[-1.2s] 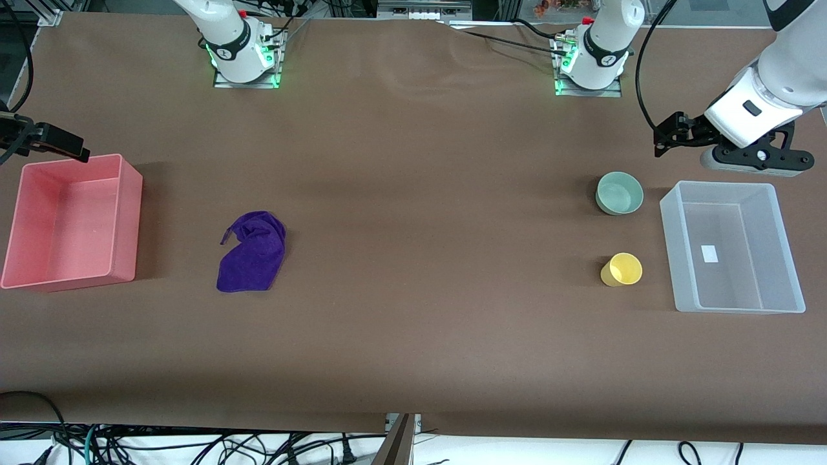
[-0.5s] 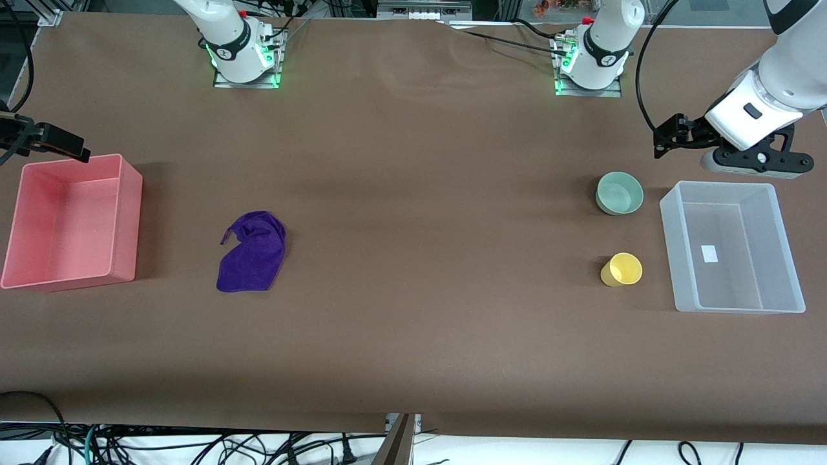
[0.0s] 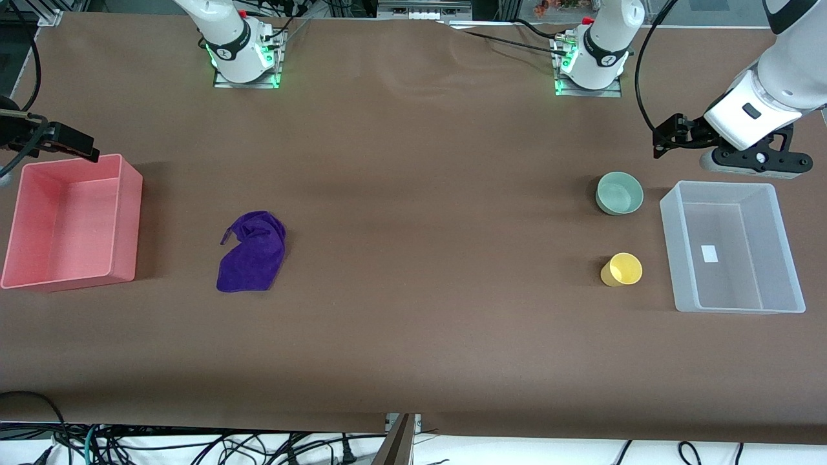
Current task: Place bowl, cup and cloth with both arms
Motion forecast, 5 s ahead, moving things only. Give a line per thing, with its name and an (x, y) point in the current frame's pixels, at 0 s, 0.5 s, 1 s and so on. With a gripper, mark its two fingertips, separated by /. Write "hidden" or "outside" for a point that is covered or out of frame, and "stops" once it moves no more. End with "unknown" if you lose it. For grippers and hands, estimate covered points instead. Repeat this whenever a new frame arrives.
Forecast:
purple cloth: (252, 252) (252, 252) (252, 252) (252, 252) (252, 252) (252, 252) (243, 248) (232, 243) (221, 238) (181, 228) (135, 216)
green bowl: (619, 194) (619, 194) (619, 194) (619, 194) (618, 193) (618, 193) (646, 202) (680, 212) (714, 223) (716, 228) (713, 232)
robot's left gripper: (657, 153)/(707, 159) (653, 157)/(702, 162) (670, 160)/(713, 177) (639, 187)/(665, 215) (615, 194)/(635, 222) (614, 203)/(623, 217) (624, 213)/(625, 214) (684, 208)/(684, 209) (737, 239)/(738, 240) (728, 246)/(738, 258) (719, 234)/(749, 261)
robot's right gripper: (40, 152)/(94, 156) (43, 155)/(97, 159) (76, 168)/(126, 170) (109, 189)/(154, 191) (202, 225)/(240, 226) (241, 234)/(275, 232) (250, 238)/(276, 236) (264, 240)/(265, 240) (210, 233)/(211, 233) (58, 196)/(60, 195) (29, 181)/(31, 181)

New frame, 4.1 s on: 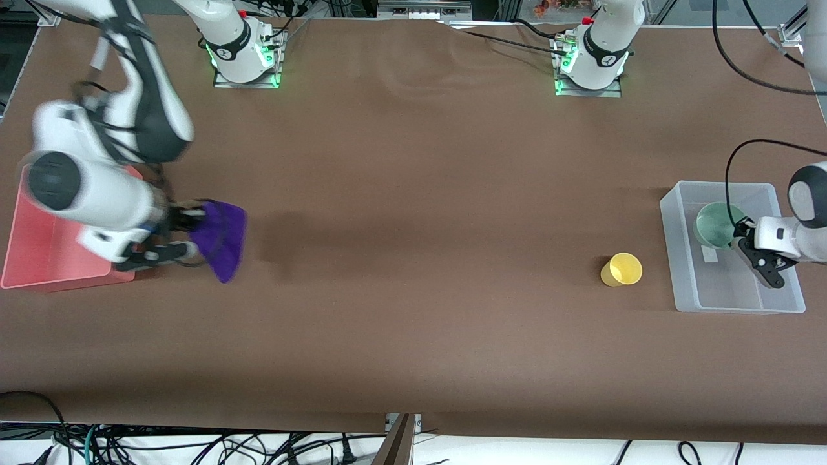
purple cloth: (220, 238) (174, 226) (128, 214) (90, 205) (99, 209) stops
yellow cup: (622, 270) (622, 270) (622, 270) (621, 270) (620, 270) (663, 248) (706, 226) (722, 214) (712, 217) (711, 222) (711, 227)
robot's left gripper: (734, 242)/(735, 243) (730, 245)/(742, 260) (710, 236)/(741, 261) (632, 260)/(663, 273) (626, 270)/(636, 274) (640, 269)/(642, 269) (717, 233)/(719, 234) (733, 220)/(734, 221) (726, 221)/(734, 226) (726, 213)/(759, 235) (688, 189)/(735, 202)
robot's right gripper: (191, 228)/(192, 228) (40, 190)/(42, 190) (35, 182)/(36, 182) (68, 192)/(69, 192) (75, 201)/(87, 199) (10, 221)/(53, 209) (44, 225)/(89, 214) (73, 197)/(122, 194) (28, 170)/(83, 170) (24, 156)/(80, 155) (26, 156)/(82, 154)

